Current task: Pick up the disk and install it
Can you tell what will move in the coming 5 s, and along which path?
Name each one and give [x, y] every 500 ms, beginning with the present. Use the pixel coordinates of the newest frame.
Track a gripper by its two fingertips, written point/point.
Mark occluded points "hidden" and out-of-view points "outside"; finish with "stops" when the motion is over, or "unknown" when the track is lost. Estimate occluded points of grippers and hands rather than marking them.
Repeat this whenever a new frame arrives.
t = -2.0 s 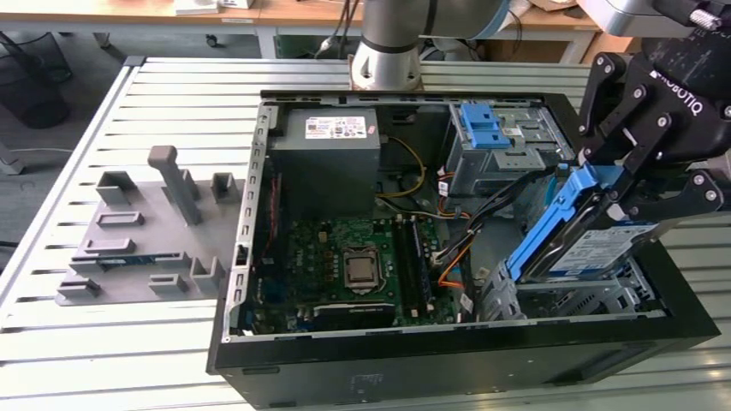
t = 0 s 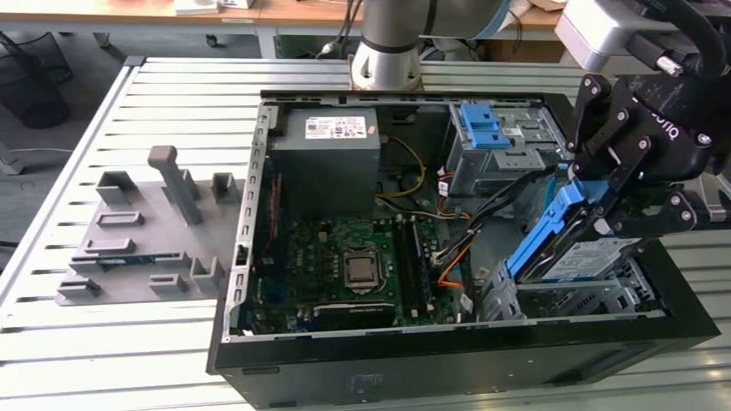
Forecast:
hard disk in blue caddy: [577, 243] [574, 246] [571, 250] [568, 253] [566, 256] [564, 259] [562, 262] [560, 264] [558, 266] [556, 269] [555, 271]
gripper: [568, 208]/[581, 235] [565, 212]/[578, 239] [562, 216]/[575, 242] [559, 219]/[572, 246] [557, 222]/[569, 249] [555, 226]/[567, 252] [552, 229]/[564, 255] [550, 232]/[561, 258] [548, 235]/[559, 261] [546, 238]/[557, 263] [543, 241]/[554, 266]

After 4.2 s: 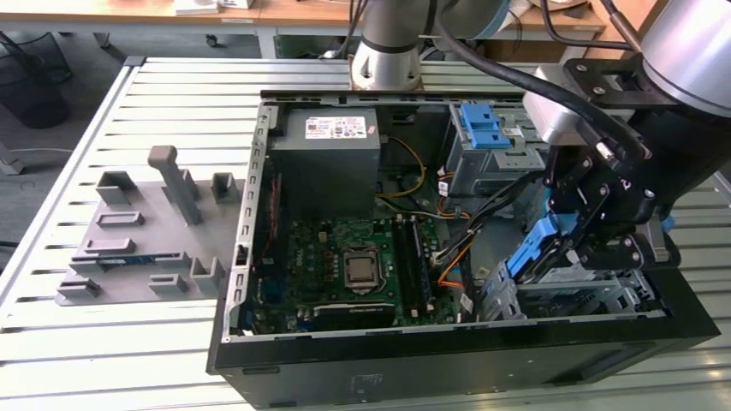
hard disk in blue caddy: [557, 267] [556, 270] [554, 272] [552, 275] [551, 276] [549, 278] [549, 279] [547, 282] [545, 285] [544, 288] [542, 291]
gripper: [547, 236]/[558, 262] [545, 239]/[556, 264] [542, 242]/[553, 267] [540, 245]/[551, 270] [539, 247]/[549, 272] [537, 249]/[547, 274] [536, 251]/[546, 276] [536, 251]/[546, 276] [535, 248]/[547, 279] [534, 245]/[549, 282] [536, 254]/[544, 274]

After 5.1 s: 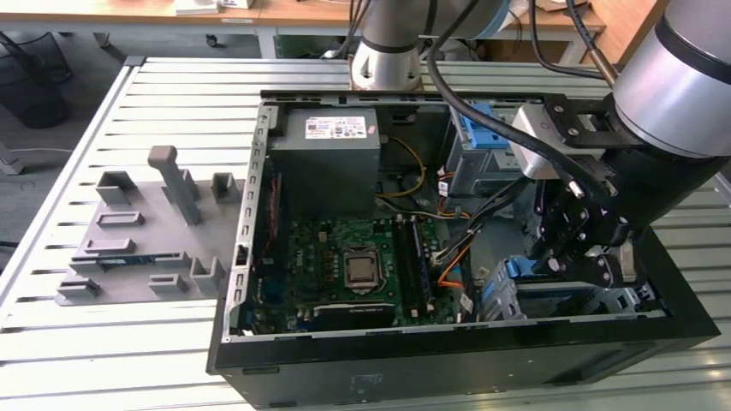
gripper: [537, 255]/[544, 272] [540, 263]/[540, 264] [540, 264]/[540, 264] [540, 264]/[540, 264] [540, 264]/[541, 264] [552, 263]/[552, 264] [557, 261]/[557, 262] [559, 257]/[559, 258] [562, 254]/[562, 254] [564, 251]/[564, 252] [570, 247]/[570, 247]

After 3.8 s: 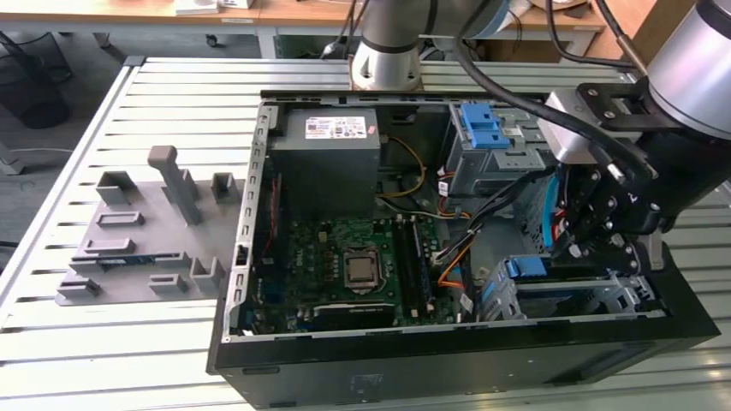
gripper: [561, 255]/[561, 255] [563, 252]/[563, 253] [568, 249]/[568, 249] [575, 244]/[575, 245] [583, 238]/[583, 239] [587, 235]/[587, 235] [590, 228]/[591, 229] [595, 221]/[595, 222] [598, 216]/[599, 216] [603, 208]/[603, 208] [601, 198]/[601, 199]

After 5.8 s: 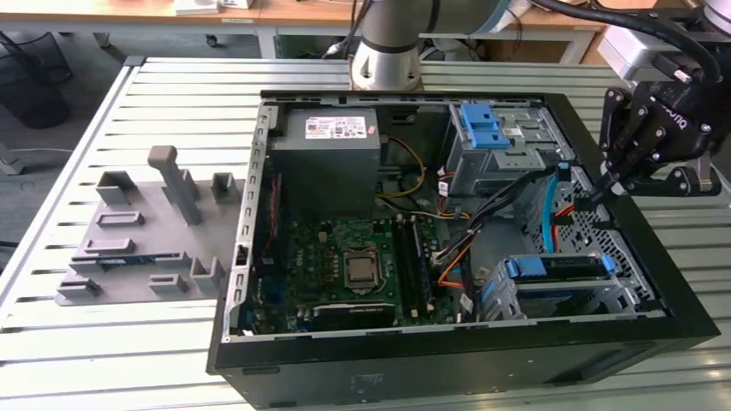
gripper: [601, 198]/[601, 198] [601, 197]/[602, 197] [602, 192]/[603, 192] [602, 185]/[603, 185] [601, 185]/[601, 186] [600, 194]/[600, 195] [596, 191]/[601, 198] [589, 190]/[598, 204] [585, 191]/[594, 205] stops

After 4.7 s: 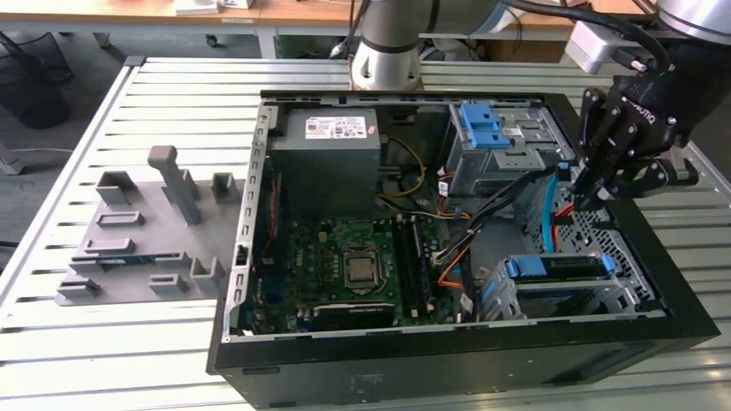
red power cable with black connector: [569, 215] [567, 213] [566, 211] [564, 210] [563, 212] [562, 219] [562, 226] [564, 230] [564, 233] stops
gripper: [581, 193]/[590, 207] [581, 196]/[588, 207] [580, 197]/[583, 202] [577, 193]/[580, 197] [579, 200]/[582, 205] [578, 214]/[581, 219] [578, 224]/[581, 229] [581, 233]/[584, 238] [583, 240]/[586, 246] [582, 243]/[584, 248] [582, 247]/[585, 253]

